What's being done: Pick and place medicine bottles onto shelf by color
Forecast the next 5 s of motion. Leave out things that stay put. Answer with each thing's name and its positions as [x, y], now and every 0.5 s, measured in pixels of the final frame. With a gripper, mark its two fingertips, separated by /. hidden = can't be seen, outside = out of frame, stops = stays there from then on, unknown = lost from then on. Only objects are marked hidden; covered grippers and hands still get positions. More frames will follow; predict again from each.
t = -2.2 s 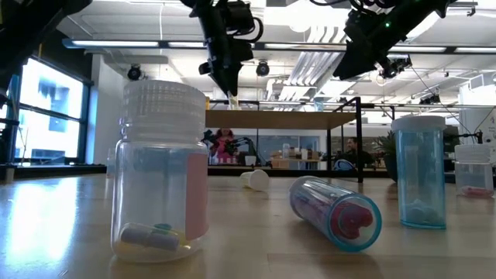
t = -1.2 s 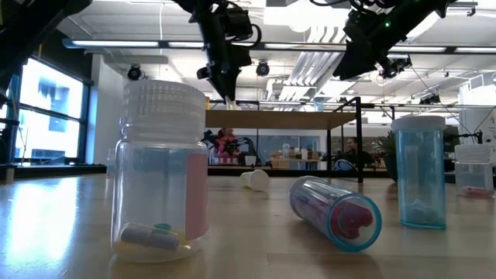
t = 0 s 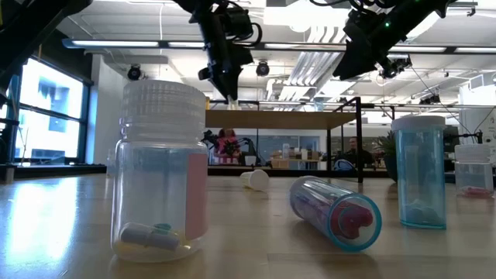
robot's left gripper: [229, 100]/[234, 100] [228, 100]/[233, 100] [229, 100]/[235, 99] [234, 91]/[240, 90] [230, 64]/[235, 62] [219, 71]/[222, 67] [209, 70]/[210, 63] [214, 70]/[210, 59] [216, 47]/[209, 33] stops
robot's right gripper: [333, 76]/[339, 79] [333, 76]/[339, 79] [333, 76]/[339, 79] [333, 76]/[339, 79] [339, 74]/[344, 77] [362, 60]/[364, 66] [376, 61]/[376, 70] [405, 82]/[405, 92] [455, 106]/[460, 111] [455, 119]/[462, 125] [465, 146]/[470, 146]

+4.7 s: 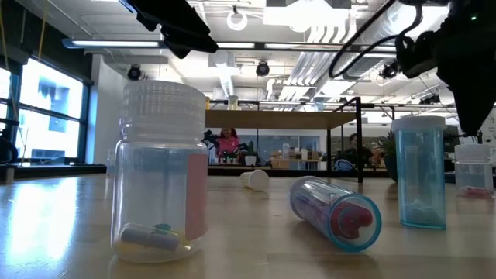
clear bottle with red pills: [474, 170] [474, 170] [475, 170] [472, 132] [396, 82] [325, 68] [297, 75] [284, 95] [275, 103] [277, 105] [279, 106]
robot's left gripper: [215, 49]/[207, 35] [215, 49]/[208, 36] [215, 49]/[208, 36] [215, 49]/[208, 36] [205, 59]/[201, 49] [198, 77]/[197, 71] [184, 95]/[186, 92] stops
robot's right gripper: [465, 134]/[471, 136] [463, 153]/[468, 151] [473, 158]/[475, 156] [494, 134]/[494, 138] [389, 56]/[391, 64] [324, 58]/[328, 63] [297, 68]/[302, 71] [284, 86]/[287, 87] [277, 94]/[278, 95] [280, 98]/[282, 98] [279, 98]/[282, 98]

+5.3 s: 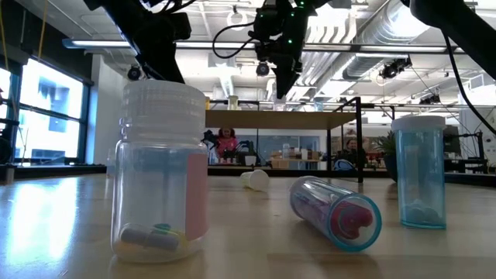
robot's left gripper: [184, 95]/[185, 92] [183, 95]/[184, 92] [181, 97]/[182, 94] [155, 109]/[157, 106] [118, 132]/[119, 128] [103, 128]/[102, 125] [96, 133]/[101, 137] [97, 133]/[108, 138] [110, 137]/[123, 139] [106, 153]/[120, 155] [108, 166]/[122, 167]
robot's right gripper: [279, 98]/[282, 98] [282, 89]/[285, 90] [290, 64]/[292, 67] [316, 59]/[316, 62] [334, 59]/[335, 64] [349, 79]/[352, 83] stops

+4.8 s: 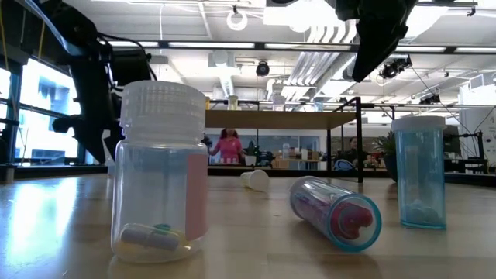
small clear bottle with white cap: [116, 164] [119, 164] [120, 164] [118, 164] [118, 164] [119, 161] [126, 152] hidden [153, 61] [168, 60] [187, 59]
robot's left gripper: [103, 162]/[117, 164] [106, 166]/[120, 168] [111, 163]/[125, 165] [110, 163]/[124, 165] [107, 173]/[120, 176] [109, 173]/[119, 176] [117, 155]/[126, 157] [130, 109]/[139, 109] [155, 81]/[160, 76] [169, 59]/[171, 50] [197, 66]/[197, 56]
robot's right gripper: [353, 79]/[355, 82] [353, 79]/[355, 82] [351, 78]/[353, 81] [351, 78]/[353, 81] [351, 78]/[353, 81] [351, 78]/[353, 81] [351, 78]/[353, 81] [328, 64]/[330, 67] [309, 37]/[311, 43] [303, 31]/[304, 39] [281, 35]/[282, 43]

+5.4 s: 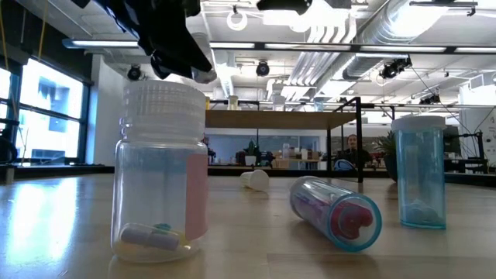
small clear bottle with white cap: [201, 58] [207, 57] [211, 55] [214, 54] [217, 52] [224, 51] [270, 11] [291, 56] [290, 77] [282, 93] [280, 100]
robot's left gripper: [209, 80]/[209, 71] [217, 79]/[217, 71] [218, 78]/[217, 71] [224, 72]/[224, 66] [225, 71]/[225, 65] [225, 71]/[226, 64] [222, 69]/[221, 62] stops
robot's right gripper: outside/[257, 8] [224, 5]/[223, 19] [204, 28]/[206, 40] [203, 30]/[206, 42] [205, 36]/[207, 44] [213, 37]/[215, 44] outside/[261, 5] [282, 46]/[286, 49] [282, 66]/[287, 68] [273, 82]/[278, 83] [274, 93]/[280, 94]

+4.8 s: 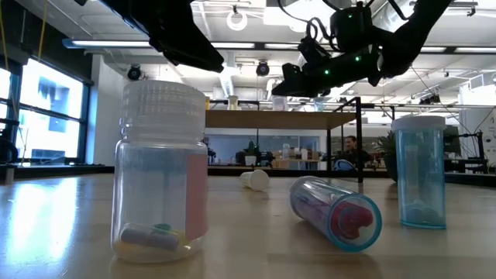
robot's right gripper: [272, 91]/[278, 92] [274, 94]/[281, 95] [274, 95]/[283, 97] [279, 78]/[287, 81] [310, 60]/[314, 68] [358, 65]/[356, 78] [412, 91]/[406, 103] [438, 134]/[431, 138] [432, 168]/[427, 170] [421, 172]/[416, 176] [413, 165]/[407, 169]

